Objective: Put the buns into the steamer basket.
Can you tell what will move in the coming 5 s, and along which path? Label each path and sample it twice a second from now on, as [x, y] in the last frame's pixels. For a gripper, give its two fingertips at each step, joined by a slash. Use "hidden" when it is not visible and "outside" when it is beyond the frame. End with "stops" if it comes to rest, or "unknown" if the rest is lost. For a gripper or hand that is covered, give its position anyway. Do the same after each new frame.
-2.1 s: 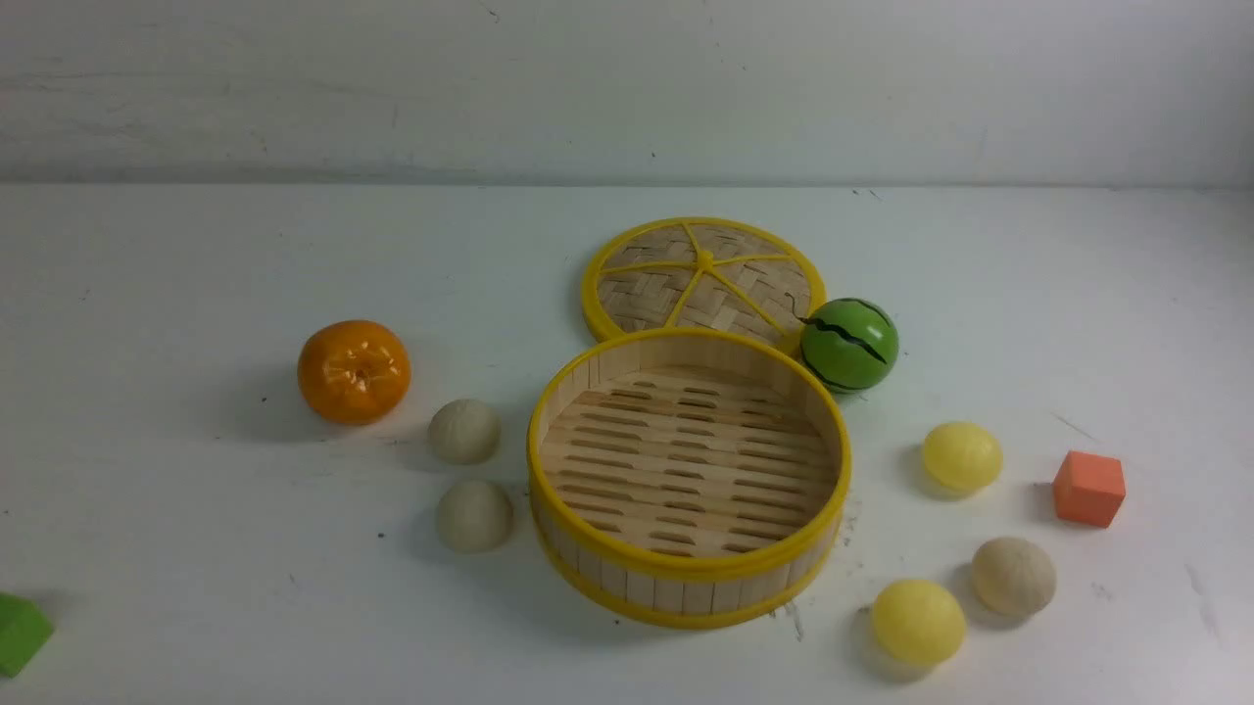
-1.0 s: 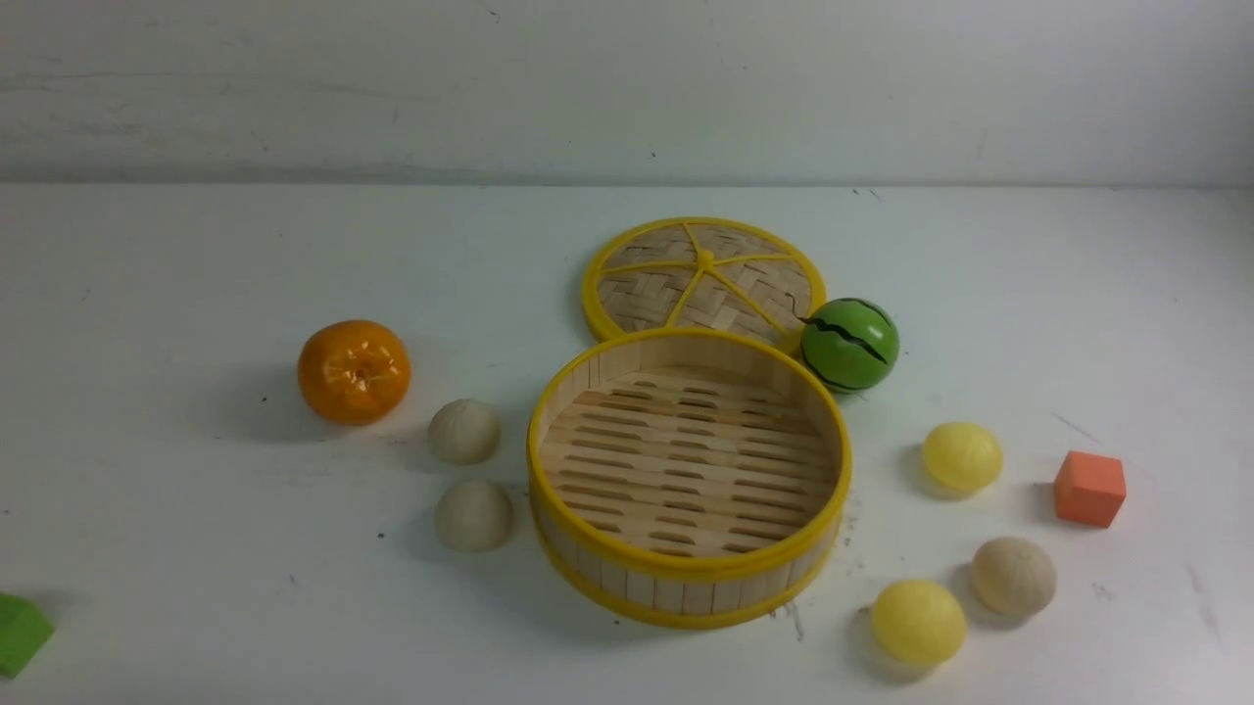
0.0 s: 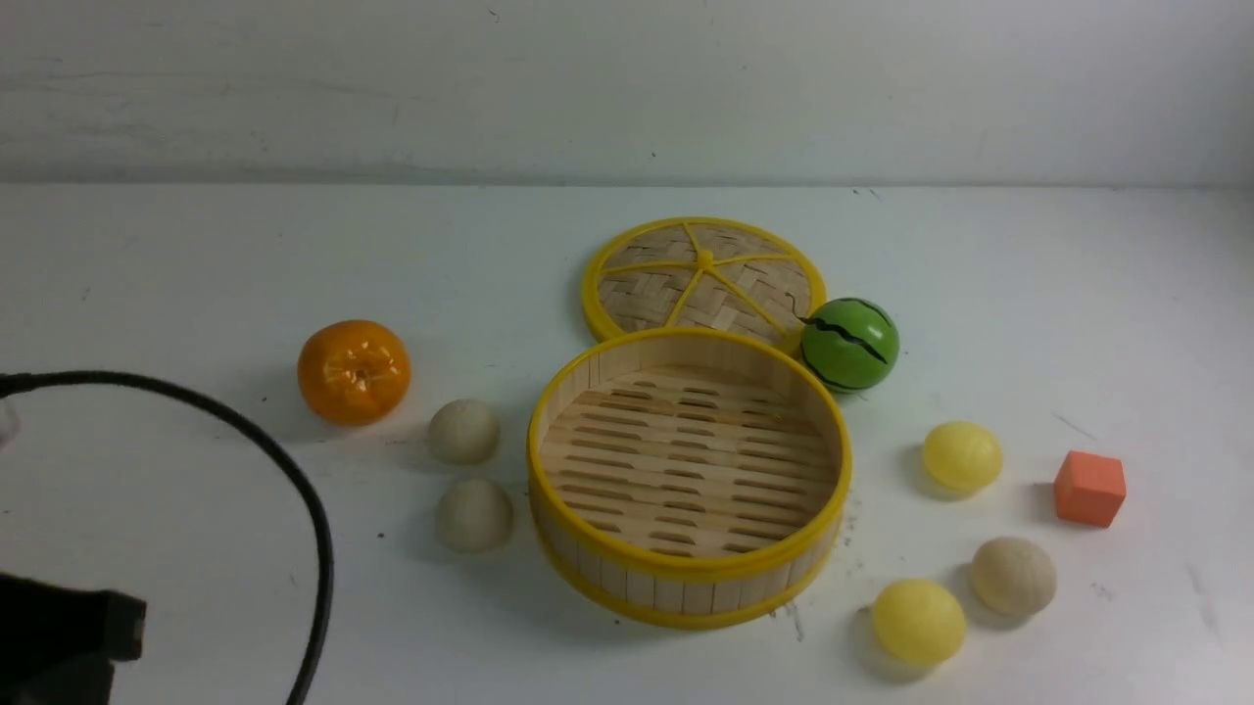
white bun: [474, 515] [474, 515] [474, 515] [474, 515] [475, 515] [507, 464] [569, 414] [608, 476] stops
robot's left gripper: [105, 686]/[105, 686] [459, 563]/[459, 563] [488, 476]/[504, 479] [479, 488]/[518, 492] [479, 485]/[517, 490] [486, 482]/[486, 482] [630, 410]/[630, 410] [615, 439]/[652, 448] [495, 347]/[517, 350] [475, 391]/[507, 395] [470, 404]/[502, 410]

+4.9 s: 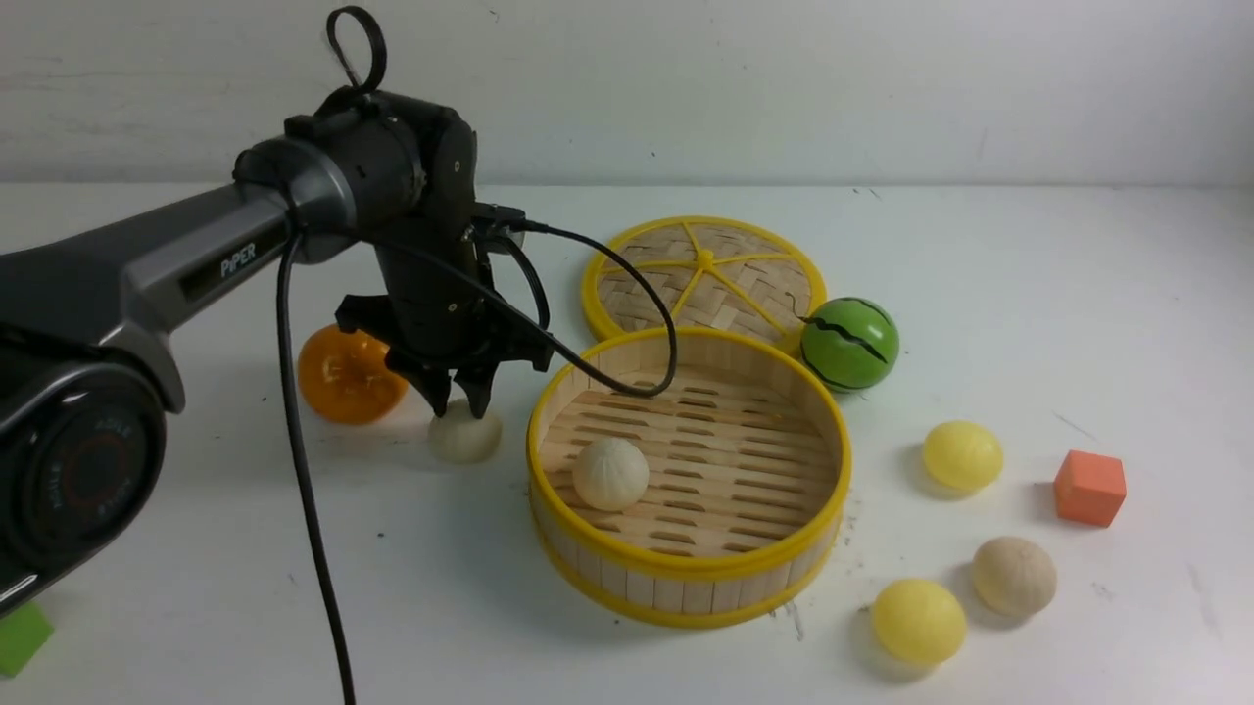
white bun: [464, 431] [460, 437] [559, 358] [623, 392] stops
yellow bun: [917, 621] [917, 621] [917, 621] [917, 621] [917, 621] [917, 621] [917, 621] [917, 621] [918, 621] [919, 621] [904, 598]
robot's left gripper: [468, 396]/[503, 401] [478, 412]/[479, 412] [634, 341]/[634, 341] [633, 372]/[666, 379] [613, 197]/[627, 198] [311, 432]/[311, 432] outside outside stops
robot's right gripper: outside outside outside outside outside outside outside outside [1108, 664]/[1146, 666] [927, 615]/[963, 610] [899, 603]/[939, 598]

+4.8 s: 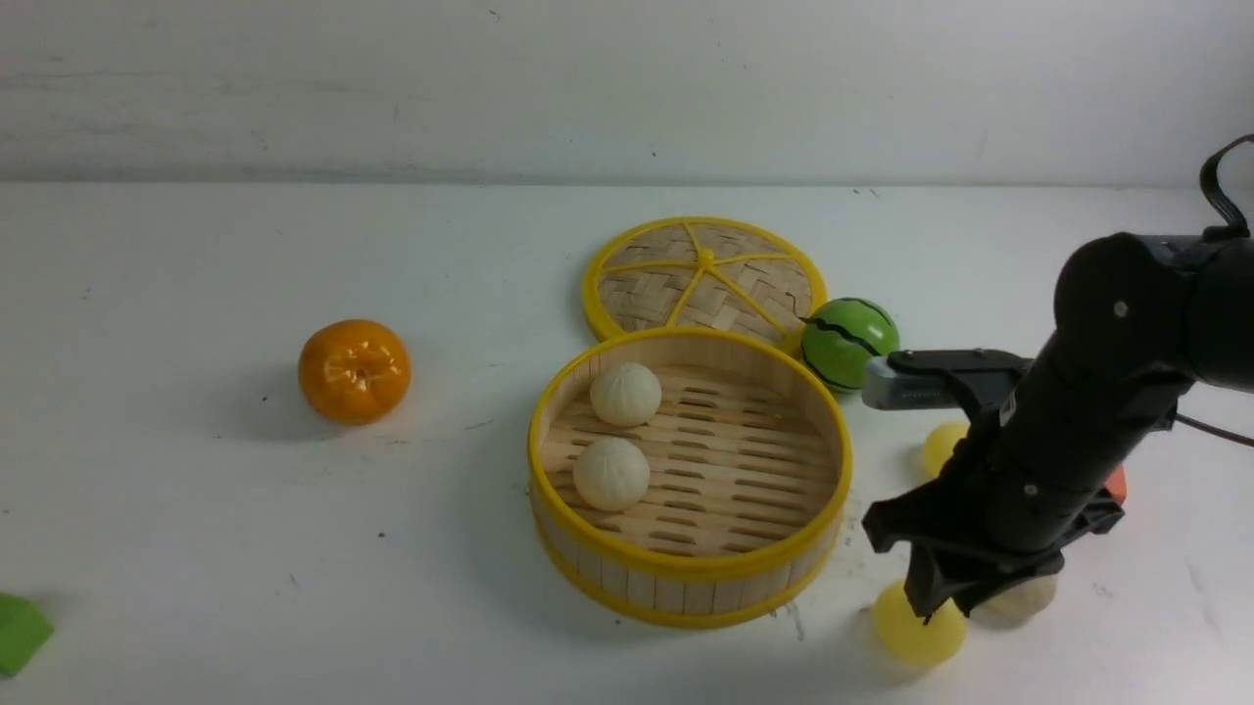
yellow bun: [919, 621] [881, 563] [844, 505] [773, 480] [705, 494] stops
beige bun: [1013, 576] [1013, 576] [1013, 576] [1013, 576] [1013, 576] [1013, 576] [1011, 575] [1011, 571] [981, 554] [903, 518] [824, 483]
robot's right gripper: [907, 608]/[947, 603] [902, 604]/[939, 599] [923, 600]/[926, 600] [723, 441]/[727, 440] [678, 488]/[717, 478] [943, 471]/[1007, 454] [1004, 549]/[1047, 549] [994, 554]/[1031, 555] [971, 477]/[975, 477] [777, 417]/[783, 417] [754, 410]/[822, 410]

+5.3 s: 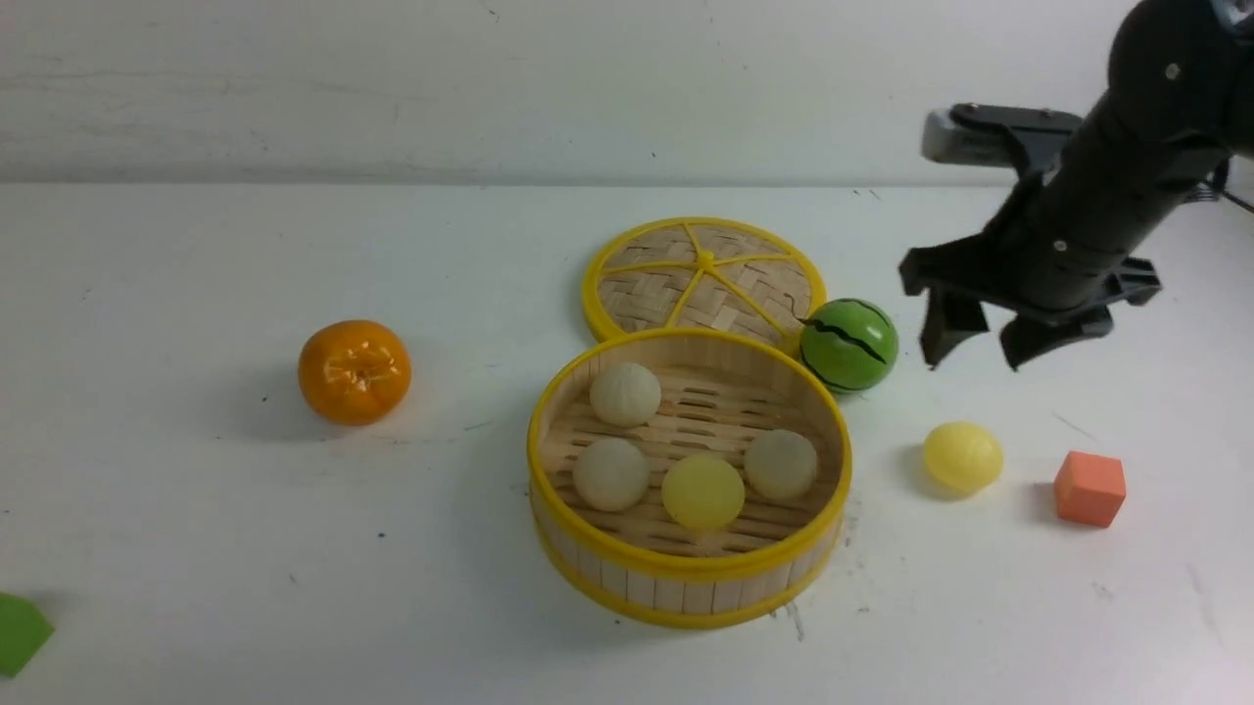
yellow bun: [962, 456] [961, 457] [960, 458] [911, 453] [821, 443] [730, 433] [705, 431] stops
robot's right gripper: [922, 361]/[995, 361] [948, 423]/[985, 424] [941, 442]/[977, 444] [963, 441]/[966, 441] [843, 345]/[846, 344] [702, 411]/[710, 410] [687, 355]/[765, 351] [928, 435]/[929, 434] [1023, 479]/[1023, 479] outside outside

